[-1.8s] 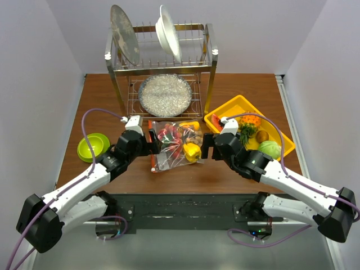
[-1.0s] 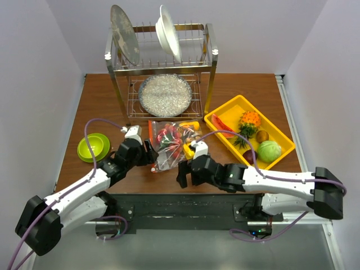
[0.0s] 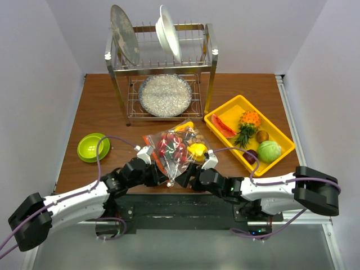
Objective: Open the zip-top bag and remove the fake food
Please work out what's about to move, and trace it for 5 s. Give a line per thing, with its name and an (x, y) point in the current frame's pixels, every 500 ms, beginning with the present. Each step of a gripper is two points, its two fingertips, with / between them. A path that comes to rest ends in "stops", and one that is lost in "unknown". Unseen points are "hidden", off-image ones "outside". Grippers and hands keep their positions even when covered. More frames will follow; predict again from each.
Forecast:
yellow-orange mango: (184, 127) (184, 127) (184, 127) (184, 127) (184, 128) (185, 128) (184, 129) (180, 130) stops
robot's left gripper: (166, 178)/(168, 178) (163, 182)/(166, 182) (165, 186)/(168, 185) (168, 184)/(170, 184) (168, 183)/(169, 183) (167, 183)/(168, 183) (166, 180)/(166, 180) (157, 168)/(157, 168) (145, 152)/(145, 151) (137, 147)/(139, 145) (136, 150)/(140, 148)
robot's right gripper: (176, 179)/(188, 181) (171, 179)/(182, 183) (171, 179)/(177, 180) (172, 180)/(174, 180) (173, 180)/(173, 180) (173, 180)/(173, 180) (174, 182)/(174, 182) (177, 182)/(177, 182) (181, 180)/(181, 180) (182, 182)/(182, 182) (178, 181)/(178, 181)

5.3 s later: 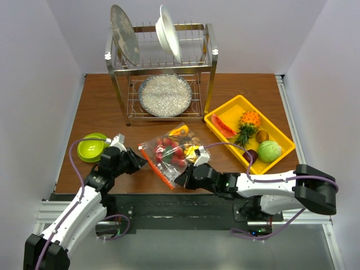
clear zip-top bag with orange zipper: (174, 155) (174, 155) (172, 153) (169, 148) (157, 136) (160, 134) (170, 142) (170, 147) stops
red lychee bunch: (169, 152) (169, 152) (168, 150) (167, 145) (154, 135) (156, 135) (169, 145) (171, 150) (171, 151) (173, 151) (178, 149)
yellow bell pepper: (193, 154) (193, 154) (192, 154) (188, 154) (162, 152) (151, 150) (158, 151) (156, 151) stops
yellow-orange mango: (179, 132) (179, 132) (179, 131) (177, 131) (147, 132) (142, 131) (158, 133) (160, 134) stops
brown longan bunch: (189, 140) (189, 140) (188, 140) (184, 140) (159, 140) (151, 140) (159, 141) stops
robot's left gripper: (145, 162)/(147, 161) (149, 166)/(151, 165) (152, 166)/(153, 165) (152, 146)/(152, 146) (148, 122)/(148, 122) (163, 116)/(163, 116) (180, 134)/(180, 134) (185, 137)/(185, 137) (188, 138)/(188, 138) stops
robot's right gripper: (175, 181)/(175, 181) (174, 180)/(174, 180) (174, 180)/(174, 180) (171, 177)/(175, 177) (172, 173)/(184, 171) (179, 171)/(194, 167) (190, 159)/(205, 156) (187, 154)/(195, 153) (183, 161)/(189, 160) (181, 161)/(182, 161) (183, 155)/(184, 155)

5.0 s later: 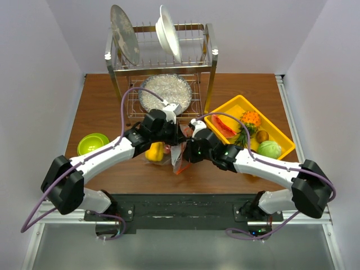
clear zip-top bag with orange zipper: (170, 149) (173, 149) (176, 148) (177, 147) (177, 148) (176, 147) (171, 147) (165, 147) stops
red lychee bunch: (178, 148) (187, 147) (190, 147) (192, 145) (191, 143) (192, 142) (198, 138) (222, 113) (233, 105) (233, 115) (233, 116)
yellow bell pepper: (155, 151) (161, 154) (162, 154) (164, 156) (167, 159) (167, 158) (163, 155) (158, 154) (154, 155) stops
yellow-orange mango: (161, 134) (165, 133) (169, 131) (170, 130) (165, 131) (164, 131) (162, 129) (160, 127) stops
robot's left gripper: (187, 139)/(187, 139) (184, 138)/(184, 138) (184, 142)/(184, 142) (180, 137)/(180, 137) (180, 144)/(180, 144) (176, 144)/(176, 144) (173, 142)/(173, 142) (167, 141)/(167, 141) (166, 143)/(166, 143) (168, 140)/(168, 140) (172, 139)/(172, 139)
robot's right gripper: (183, 155)/(184, 155) (193, 157)/(193, 157) (191, 153)/(191, 153) (200, 156)/(201, 156) (197, 151)/(197, 150) (202, 148)/(203, 148) (208, 145)/(209, 145) (229, 121)/(230, 121) (236, 107)/(236, 107) (226, 114)/(240, 117) (191, 143)/(198, 143)

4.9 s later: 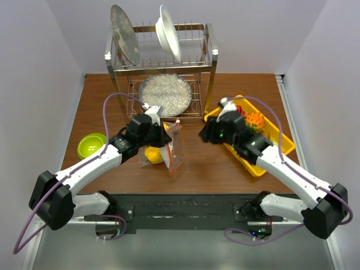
yellow bell pepper: (154, 155) (154, 155) (155, 155) (156, 155) (155, 154) (153, 154) (154, 157) (157, 160) (158, 162) (159, 162) (160, 160)
yellow-orange mango: (159, 129) (159, 129) (160, 129) (161, 129) (160, 128) (155, 128) (153, 131) (153, 134) stops
brown longan bunch: (151, 141) (151, 141) (152, 141) (154, 141) (152, 141) (147, 141) (147, 143) (147, 147) stops
robot's left gripper: (172, 140)/(172, 140) (176, 140)/(176, 140) (179, 139)/(179, 139) (180, 139)/(180, 139) (156, 136)/(161, 136) (147, 144)/(147, 144) (149, 148)/(149, 148) (144, 152)/(145, 152) (145, 166)/(145, 166) (149, 162)/(149, 162) (147, 161)/(147, 161)
robot's right gripper: (200, 133)/(208, 133) (180, 151)/(185, 151) (181, 148)/(185, 148) (176, 151)/(179, 151) (174, 148)/(178, 149) (164, 148)/(172, 150) (158, 152)/(167, 153) (160, 155)/(169, 156) (159, 158)/(168, 160) (158, 159)/(167, 160) (162, 156)/(169, 156)

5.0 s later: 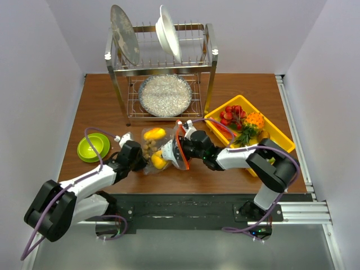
clear zip-top bag with orange zipper: (166, 148) (171, 147) (167, 150) (170, 154) (169, 154) (170, 157) stops
yellow bell pepper: (160, 160) (168, 158) (166, 160) (169, 160) (176, 157) (198, 152) (225, 148) (241, 145) stops
yellow-orange mango: (155, 134) (159, 134) (159, 135) (160, 138) stops
robot's right gripper: (162, 156)/(169, 156) (170, 154)/(178, 154) (165, 157)/(175, 159) (169, 155)/(179, 158) (179, 150)/(186, 152) (201, 148)/(209, 150) (228, 143)/(238, 146) (246, 138)/(259, 141) (239, 138)/(251, 139) (238, 135)/(252, 137) (235, 141)/(254, 142)

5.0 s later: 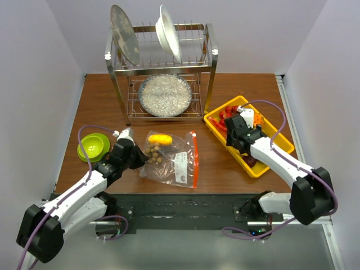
yellow-orange mango: (160, 140) (160, 140) (160, 140) (160, 140) (160, 140) (160, 142) (158, 143) (156, 143) (154, 144) (157, 147) (158, 147)
brown longan bunch: (152, 154) (152, 154) (152, 154) (152, 154) (151, 154) (149, 156) (148, 157) (146, 158) (149, 162) (152, 164) (154, 165)
robot's left gripper: (148, 158)/(148, 158) (149, 154)/(151, 154) (163, 150)/(170, 150) (158, 144)/(163, 144) (154, 139)/(157, 139) (155, 146)/(156, 146) (153, 149)/(156, 148) (141, 143)/(144, 142) (142, 152)/(142, 152) (146, 155)/(146, 155) (148, 156)/(148, 156)
robot's right gripper: (235, 141)/(254, 142) (239, 134)/(254, 137) (208, 149)/(215, 150) (193, 156)/(198, 159) (188, 153)/(191, 155) (181, 160)/(185, 163) (178, 162)/(183, 165) (174, 158)/(178, 161) (171, 157)/(175, 160) (170, 158)/(173, 161) (177, 161)/(181, 165)

